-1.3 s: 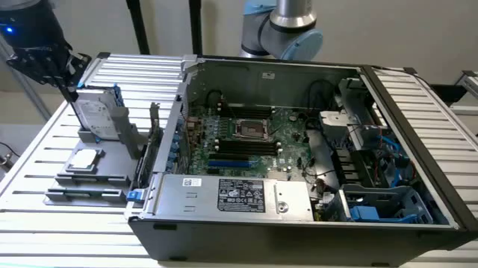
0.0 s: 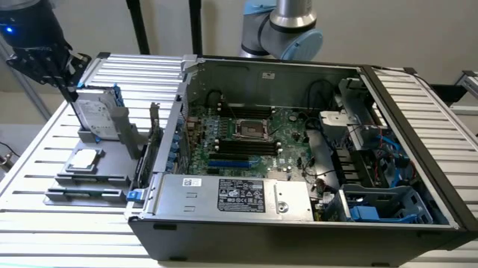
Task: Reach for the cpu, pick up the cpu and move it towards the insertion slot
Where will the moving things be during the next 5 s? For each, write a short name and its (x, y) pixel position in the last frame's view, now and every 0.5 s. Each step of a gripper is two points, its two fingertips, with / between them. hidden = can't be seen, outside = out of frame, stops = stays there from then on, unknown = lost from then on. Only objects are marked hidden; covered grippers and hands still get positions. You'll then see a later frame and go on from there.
gripper: (74, 101)/(74, 101) (69, 103)/(68, 103) (62, 107)/(62, 107) (59, 110)/(59, 110) (59, 110)/(59, 110) (64, 110)/(53, 110) (70, 110)/(46, 109) (74, 109)/(40, 108) (75, 111)/(41, 110) (76, 115)/(43, 114) (77, 119)/(44, 118)

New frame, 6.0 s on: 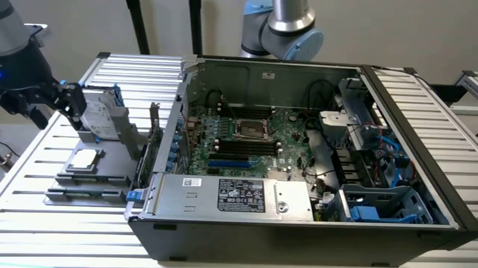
gripper: (79, 129)/(46, 129) (80, 134)/(47, 134) (81, 139)/(49, 138) (85, 142)/(53, 141) (88, 145)/(57, 144) (90, 147)/(59, 147) (92, 150)/(62, 150) (93, 153)/(64, 153) (95, 155)/(65, 155) stops

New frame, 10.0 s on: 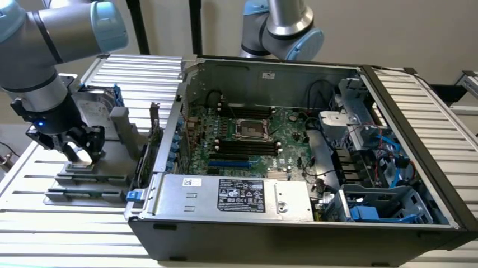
square silver CPU: (84, 159) (82, 156) (79, 153) (75, 146) (71, 139) (69, 132) (69, 124) (72, 115) (78, 106) (86, 97) (96, 91)
gripper: (96, 160)/(75, 160) (95, 159)/(74, 159) (92, 154)/(70, 154) (89, 148)/(66, 147) (86, 141)/(63, 140) (85, 133)/(61, 133) (85, 126)/(60, 125) (89, 117)/(63, 116) (97, 108)/(70, 107) (106, 99)/(78, 98) (116, 92)/(88, 90)

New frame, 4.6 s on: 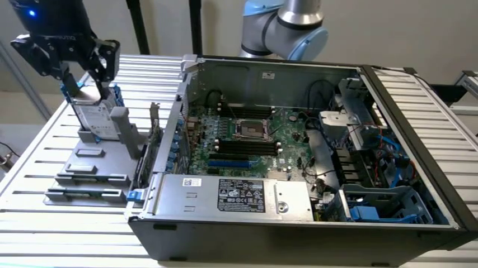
square silver CPU: (88, 95) (98, 89) (110, 86) (124, 85) (138, 84) (152, 83) (166, 82) (181, 82) (195, 81) (208, 81) (222, 81)
gripper: (107, 98)/(80, 96) (118, 91)/(90, 89) (131, 88)/(103, 87) (145, 87)/(117, 85) (159, 86)/(131, 84) (172, 85)/(145, 84) (186, 85)/(159, 83) (200, 84)/(173, 83) (213, 84)/(187, 82) (226, 84)/(200, 82) (239, 84)/(214, 82)

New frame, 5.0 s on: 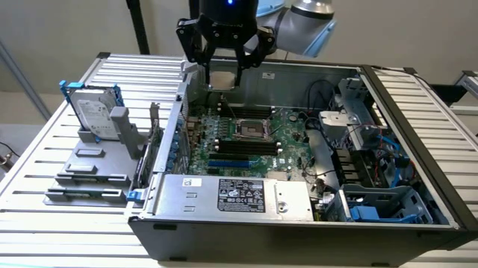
square silver CPU: (222, 81) (235, 81) (249, 81) (255, 77) (258, 73) (258, 70) (258, 68) (258, 66) (260, 65) stops
gripper: (239, 84)/(214, 82) (252, 84)/(227, 83) (265, 85)/(240, 83) (272, 81)/(248, 79) (273, 75)/(250, 74) (272, 72)/(249, 70) (271, 70)/(249, 69) (271, 69)/(249, 67) (272, 67)/(251, 66) stops

